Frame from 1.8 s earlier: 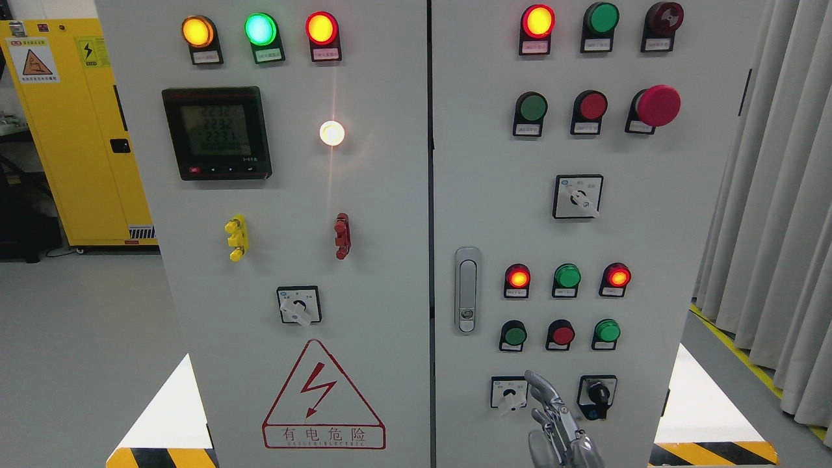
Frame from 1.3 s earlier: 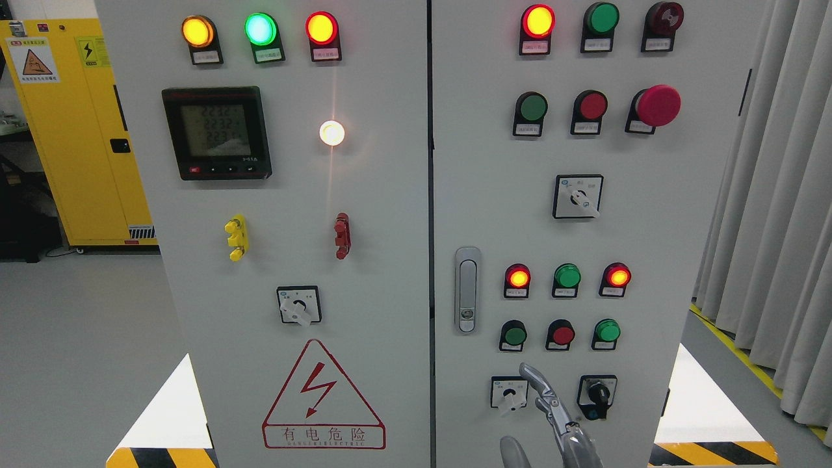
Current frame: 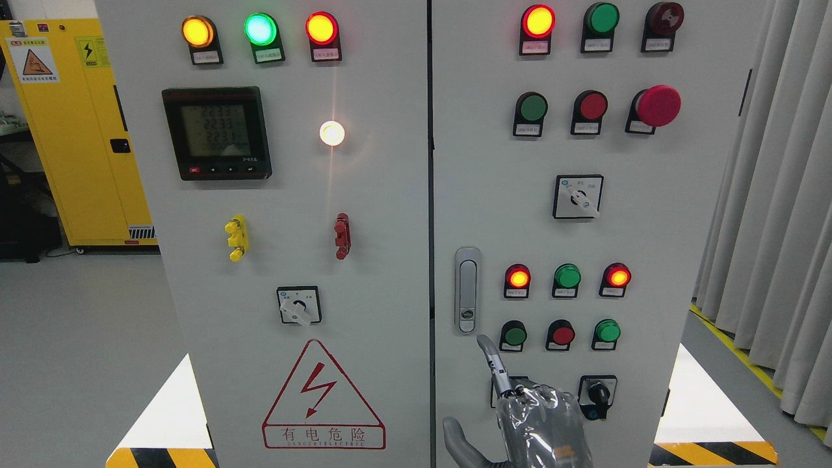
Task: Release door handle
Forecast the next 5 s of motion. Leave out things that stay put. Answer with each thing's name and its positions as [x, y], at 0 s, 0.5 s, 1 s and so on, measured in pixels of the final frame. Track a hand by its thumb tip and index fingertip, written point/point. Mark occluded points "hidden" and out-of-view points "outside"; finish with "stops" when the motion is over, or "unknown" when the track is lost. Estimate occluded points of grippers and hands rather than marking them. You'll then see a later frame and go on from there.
gray robot hand: [449, 420]/[480, 337] [445, 400]/[472, 322] [445, 393]/[470, 316] [445, 388]/[468, 314] [446, 383]/[467, 311] [446, 383]/[467, 311] [446, 384]/[467, 311] [446, 386]/[466, 311] stops

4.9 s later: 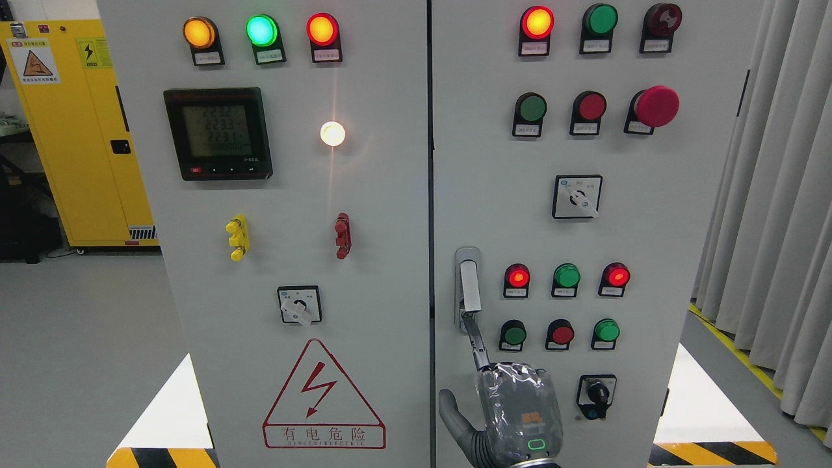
gray robot hand: [445, 391]/[465, 315] [445, 393]/[466, 318] [445, 395]/[466, 322] [444, 396]/[466, 324] [444, 394]/[466, 322] [446, 390]/[467, 321] [446, 389]/[471, 348] [443, 375]/[480, 368] [446, 347]/[491, 365] [449, 328]/[494, 351] [450, 317]/[493, 337]

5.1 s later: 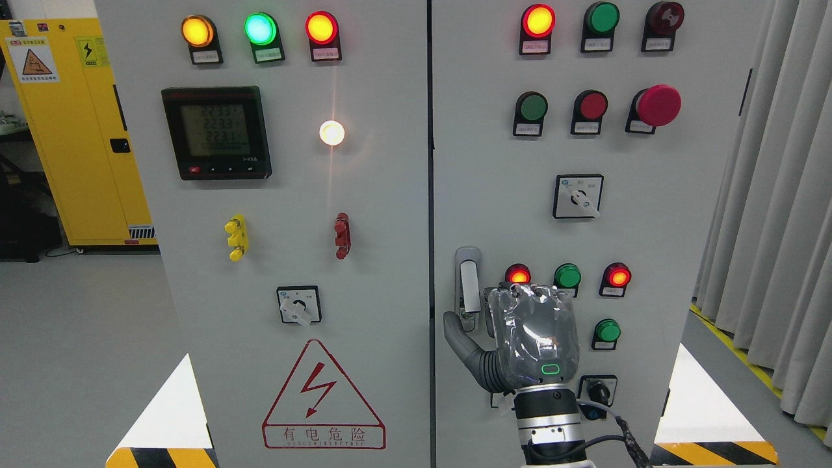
gray robot hand: [450, 315]/[493, 334] [453, 312]/[495, 333] [455, 309]/[496, 331] [458, 307]/[498, 330] [462, 305]/[499, 331] [463, 304]/[500, 331] [465, 303]/[502, 331] [469, 302]/[506, 331] [473, 300]/[510, 330] [478, 300]/[514, 329] [480, 300]/[517, 329]

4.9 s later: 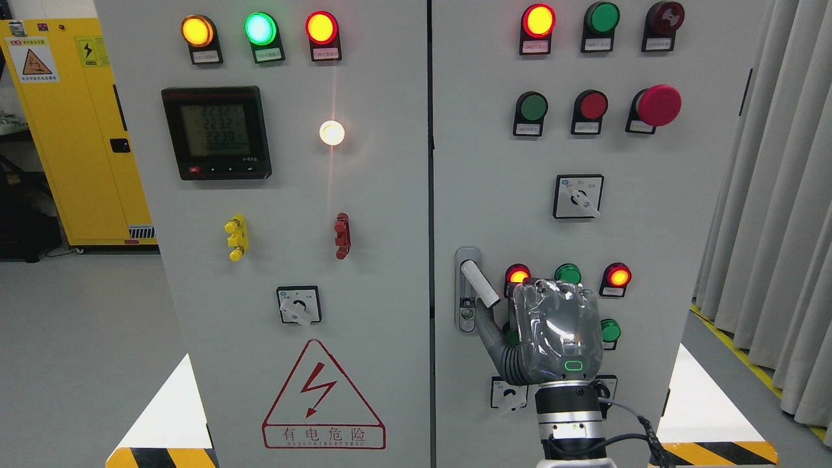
gray robot hand: [480, 300]/[516, 329] [483, 300]/[519, 328] [487, 299]/[522, 327] [489, 298]/[524, 326] [490, 297]/[525, 324] stops

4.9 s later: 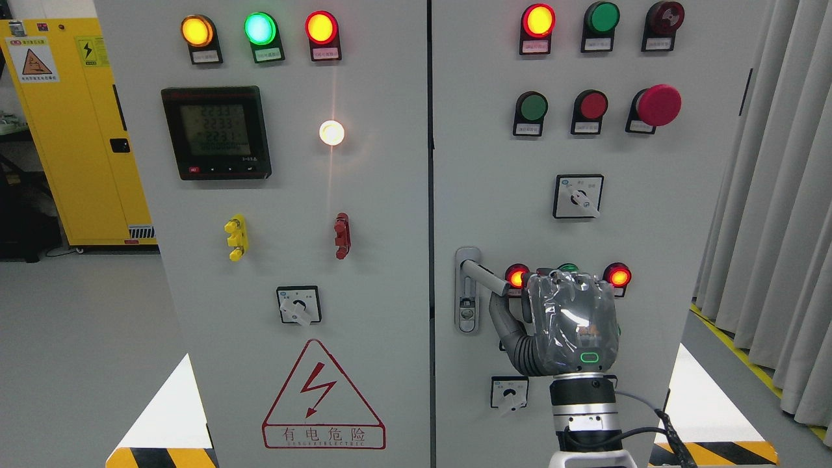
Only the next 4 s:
gray robot hand: [495, 294]/[528, 320] [496, 291]/[529, 317] [497, 289]/[529, 315] [498, 287]/[529, 313] [502, 296]/[534, 326] [519, 322]/[548, 345] [542, 348]/[565, 336] [565, 358]/[592, 301] [573, 356]/[611, 281]

